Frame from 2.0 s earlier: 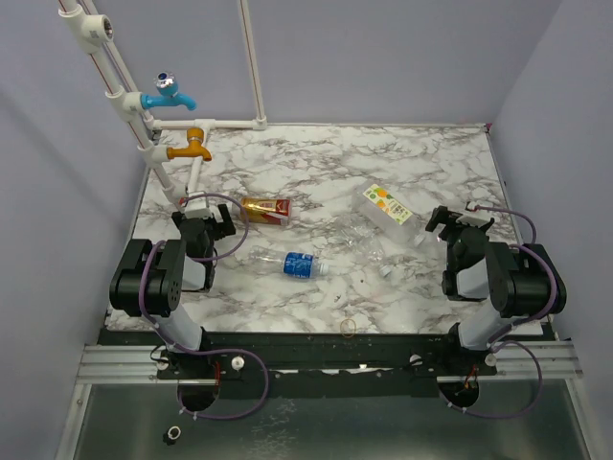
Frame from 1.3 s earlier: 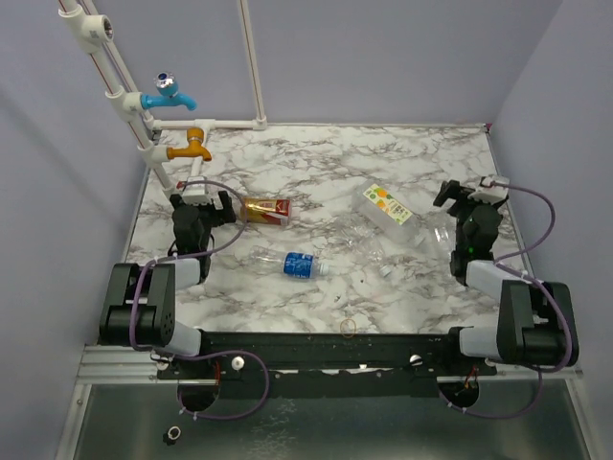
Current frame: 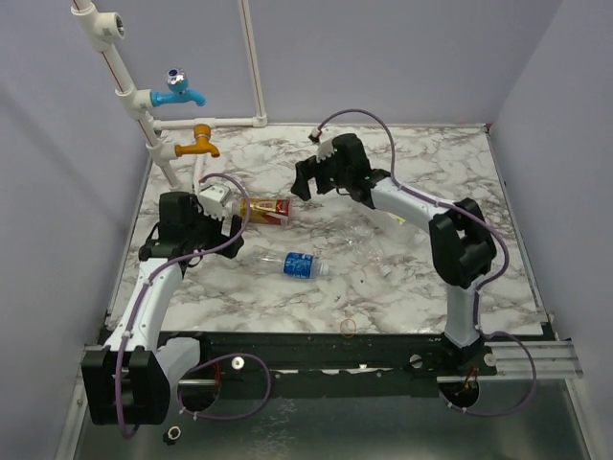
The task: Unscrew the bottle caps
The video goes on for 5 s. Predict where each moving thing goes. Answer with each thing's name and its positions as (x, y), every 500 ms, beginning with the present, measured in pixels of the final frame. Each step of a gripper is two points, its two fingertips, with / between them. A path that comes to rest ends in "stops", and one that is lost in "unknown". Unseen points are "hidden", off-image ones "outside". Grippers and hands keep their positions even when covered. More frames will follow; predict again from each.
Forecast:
amber tea bottle with white cap: (262, 211) (261, 210) (259, 205) (275, 176) (287, 162) (279, 162) (273, 163) (271, 171) (278, 194) (287, 208) (287, 208)
robot's left gripper: (215, 228)/(243, 241) (212, 232)/(242, 245) (210, 226)/(241, 239) (219, 198)/(249, 210) (240, 156)/(259, 173) (259, 160)/(270, 182) (273, 159)/(282, 180) (280, 160)/(285, 172) (281, 181)/(287, 197) (291, 201)/(298, 218) (289, 200)/(298, 214)
robot's right gripper: (290, 191)/(313, 178) (259, 218)/(276, 197) (263, 223)/(276, 207) (277, 203)/(292, 188) (283, 188)/(290, 171) (277, 194)/(274, 176) (273, 195)/(268, 178) (266, 201)/(263, 178) (290, 187)/(300, 150) (280, 188)/(289, 166) (282, 190)/(291, 173)

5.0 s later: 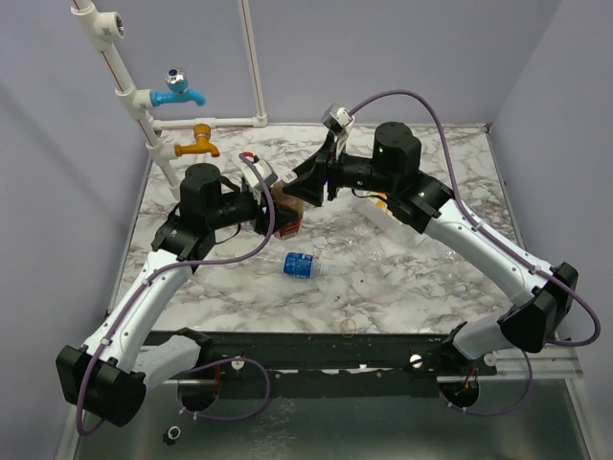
amber tea bottle with white cap: (287, 208) (286, 205) (286, 204) (285, 202) (286, 198) (290, 196) (294, 195) (301, 213) (290, 189) (293, 191) (295, 194)
robot's left gripper: (289, 200)/(298, 214) (287, 195)/(303, 220) (284, 209)/(302, 237) (291, 210)/(302, 228) (285, 204)/(298, 221) (287, 204)/(301, 220) (294, 205)/(307, 220) (311, 225)/(314, 244) (293, 197)/(306, 214) (286, 194)/(302, 209) (286, 193)/(302, 208)
robot's right gripper: (283, 190)/(291, 173) (283, 181)/(288, 173) (293, 184)/(298, 176) (293, 177)/(300, 166) (284, 159)/(296, 149) (284, 160)/(290, 155) (286, 159)/(292, 153) (296, 183)/(295, 172) (294, 155)/(313, 137) (288, 146)/(304, 139) (290, 147)/(297, 143)

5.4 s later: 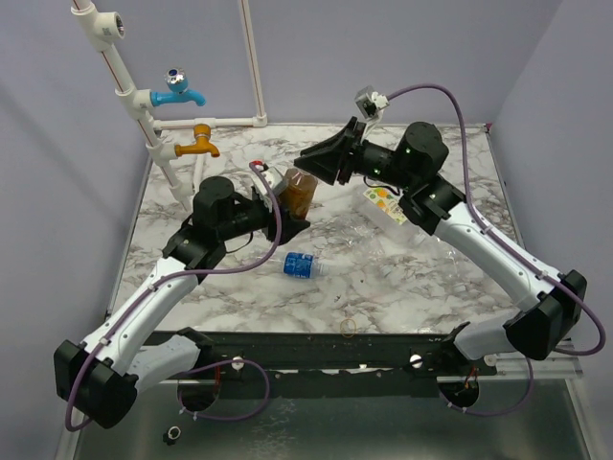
amber tea bottle with white cap: (297, 196) (302, 211) (295, 194) (292, 187) (295, 194) (299, 204) (302, 208) (299, 191) (297, 185) (297, 184) (302, 192)
robot's left gripper: (298, 205)/(310, 222) (313, 229)/(316, 249) (295, 200)/(309, 217) (289, 195)/(305, 210) (291, 198)/(306, 213) (314, 223)/(317, 245) (309, 215)/(316, 235) (295, 195)/(309, 212) (291, 194)/(307, 210) (291, 193)/(306, 208) (297, 196)/(311, 213)
robot's right gripper: (295, 162)/(299, 155) (304, 188)/(303, 177) (300, 157)/(315, 141) (293, 152)/(303, 145) (294, 154)/(299, 150) (308, 185)/(307, 175) (304, 183)/(312, 152) (295, 145)/(312, 136) (295, 145)/(306, 141) (296, 147)/(302, 144) (299, 153)/(304, 147)

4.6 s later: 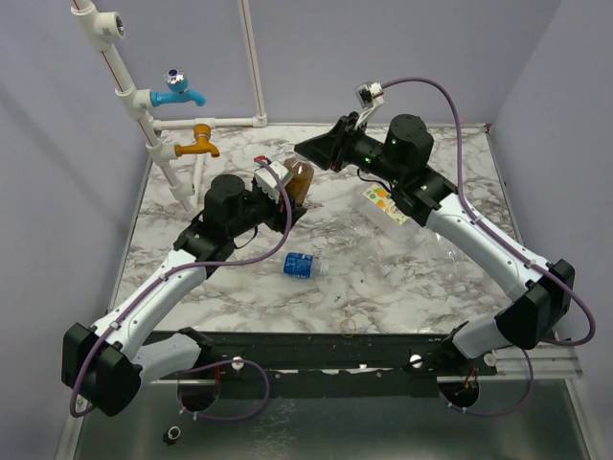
amber tea bottle with white cap: (297, 184) (304, 195) (306, 200) (303, 187) (301, 183) (305, 193) (308, 205) (303, 191) (300, 181) (300, 180) (305, 197)
robot's left gripper: (291, 194)/(306, 208) (306, 204)/(317, 223) (314, 220)/(319, 242) (296, 194)/(310, 211) (292, 192)/(307, 208) (311, 206)/(320, 227) (319, 224)/(322, 246) (300, 198)/(313, 216) (293, 191)/(309, 207) (292, 191)/(308, 206) (311, 206)/(320, 227)
robot's right gripper: (296, 147)/(301, 145) (304, 162)/(307, 154) (310, 190)/(311, 159) (302, 150)/(315, 140) (302, 147)/(306, 145) (309, 168)/(311, 159) (316, 195)/(313, 167) (304, 145)/(324, 130) (300, 143)/(314, 137) (299, 147)/(304, 145) (307, 168)/(308, 160)

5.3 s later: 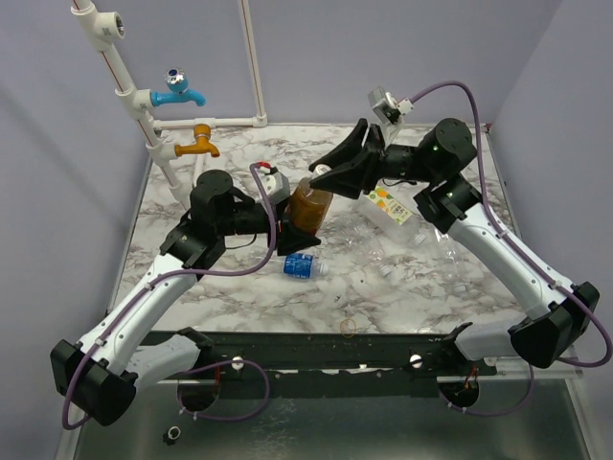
amber tea bottle with white cap: (308, 207) (305, 191) (304, 184) (304, 182) (308, 194) (309, 205) (307, 195) (303, 182) (304, 182) (308, 198) (308, 196)
robot's left gripper: (317, 218)/(321, 240) (303, 200)/(315, 218) (299, 194)/(313, 211) (298, 194)/(312, 211) (309, 202)/(319, 222) (319, 220)/(322, 243) (309, 204)/(319, 223) (299, 190)/(313, 207) (298, 189)/(312, 206) (315, 207)/(323, 230) (311, 207)/(320, 227)
robot's right gripper: (310, 185)/(308, 168) (308, 146)/(326, 129) (306, 146)/(319, 138) (302, 150)/(308, 146) (307, 164)/(310, 157) (315, 189)/(314, 178) (308, 160)/(323, 135) (305, 147)/(317, 138) (305, 147)/(310, 143) (315, 176)/(316, 166) (312, 167)/(324, 136)

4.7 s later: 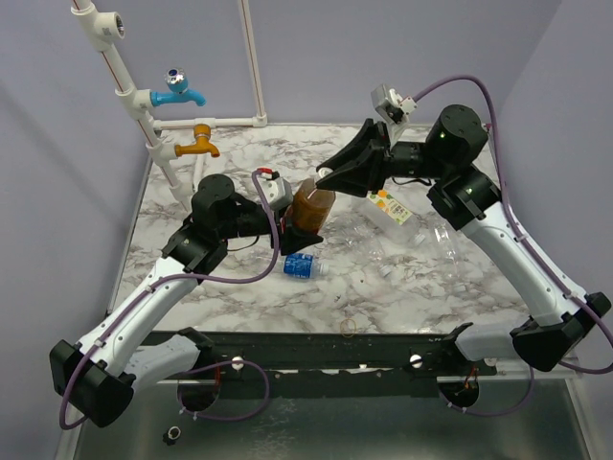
amber tea bottle with white cap: (310, 208) (306, 187) (303, 178) (304, 178) (308, 187) (314, 211) (310, 193) (306, 183) (308, 189) (311, 201) (315, 213)
robot's left gripper: (317, 213)/(323, 236) (305, 197)/(317, 216) (298, 188)/(312, 205) (297, 189)/(312, 206) (305, 193)/(318, 211) (321, 216)/(326, 239) (312, 209)/(321, 229) (303, 193)/(316, 211) (301, 191)/(315, 208) (307, 195)/(319, 214) (324, 218)/(328, 241)
robot's right gripper: (317, 183)/(316, 172) (312, 143)/(331, 123) (303, 141)/(321, 130) (302, 145)/(308, 142) (308, 155)/(312, 149) (318, 185)/(316, 174) (319, 154)/(334, 124) (310, 145)/(327, 132) (305, 148)/(314, 141) (310, 155)/(314, 149) (322, 185)/(321, 173)

